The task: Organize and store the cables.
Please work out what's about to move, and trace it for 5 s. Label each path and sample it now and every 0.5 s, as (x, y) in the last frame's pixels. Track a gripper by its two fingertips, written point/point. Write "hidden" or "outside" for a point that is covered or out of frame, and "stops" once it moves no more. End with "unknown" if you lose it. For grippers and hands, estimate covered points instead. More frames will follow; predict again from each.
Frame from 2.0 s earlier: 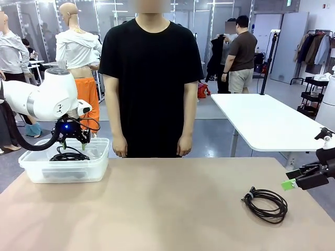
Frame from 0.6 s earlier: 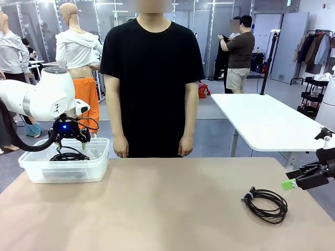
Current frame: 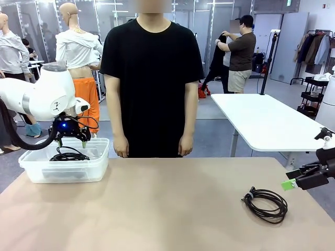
robot's left gripper: (83, 146)/(62, 145) (62, 135)/(43, 135) (31, 146)/(18, 145) (10, 164)/(6, 155) outside/(2, 171) stops
robot's right gripper: (287, 177)/(283, 186) (287, 177)/(283, 186) (287, 177)/(282, 186) (287, 177)/(282, 186) (287, 177)/(282, 186) (287, 177)/(282, 186) (287, 177)/(282, 186) (287, 177)/(282, 186) (272, 165)/(256, 166) (263, 174)/(237, 169) (269, 191)/(242, 184)

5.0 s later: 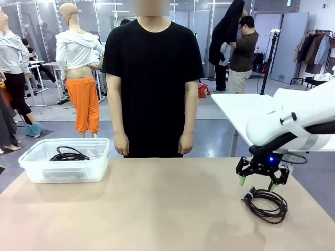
coiled black cable: (265, 205) (265, 205) (265, 205) (266, 204) (268, 199) (275, 184) (277, 179) (264, 178) (229, 174) (189, 186) (159, 196)
robot's right gripper: (269, 191)/(242, 184) (267, 197)/(242, 189) (261, 200)/(237, 192) (256, 201)/(242, 197) (253, 198)/(247, 196) (258, 183)/(253, 182) (259, 180)/(254, 179) (260, 180)/(255, 179) (212, 174)/(207, 174) (168, 192)/(163, 192) (143, 200)/(138, 201)

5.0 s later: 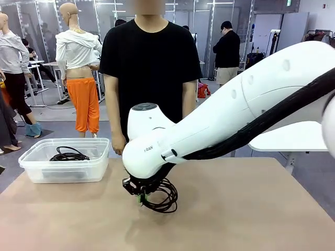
coiled black cable: (159, 196) (154, 199) (151, 202) stops
robot's left gripper: outside/(2, 172) outside/(2, 172) outside/(2, 172) outside/(2, 172) (21, 182)/(27, 171) (72, 181)/(66, 174) (105, 186)/(93, 177) (103, 185)/(92, 177) (118, 180)/(102, 177) (135, 179)/(112, 178) (139, 182)/(115, 182)
robot's right gripper: (143, 200)/(138, 201) (139, 201)/(135, 202) (145, 201)/(128, 202) (156, 185)/(134, 188) (188, 166)/(167, 169) (230, 167)/(217, 175) (254, 174)/(242, 184) (254, 174)/(242, 183) (261, 167)/(252, 178) (299, 168)/(299, 181) (321, 185)/(327, 203)

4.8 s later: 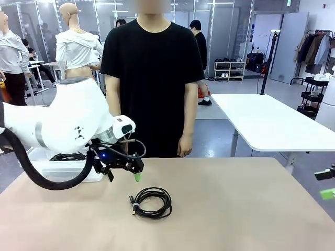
coiled black cable: (151, 203) (151, 203) (151, 203) (151, 203) (150, 203) (150, 199) (147, 184) (142, 167) (139, 165) (117, 156) (91, 146)
robot's left gripper: (138, 179)/(114, 179) (142, 189)/(118, 190) (143, 197)/(119, 199) (143, 204)/(119, 207) (141, 207)/(127, 209) (136, 207)/(131, 207) (135, 183)/(130, 183) (127, 162)/(123, 162) (125, 162)/(121, 162) (108, 155)/(104, 155) (72, 145)/(69, 145)

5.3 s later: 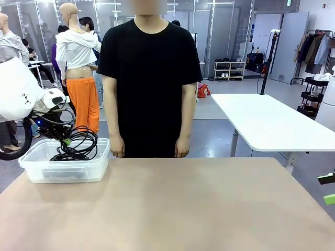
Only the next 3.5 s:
coiled black cable: (79, 143) (75, 147) (71, 151) stops
robot's left gripper: (68, 142)/(64, 142) (62, 142)/(58, 143) (63, 144)/(55, 145) (69, 141)/(48, 143) stops

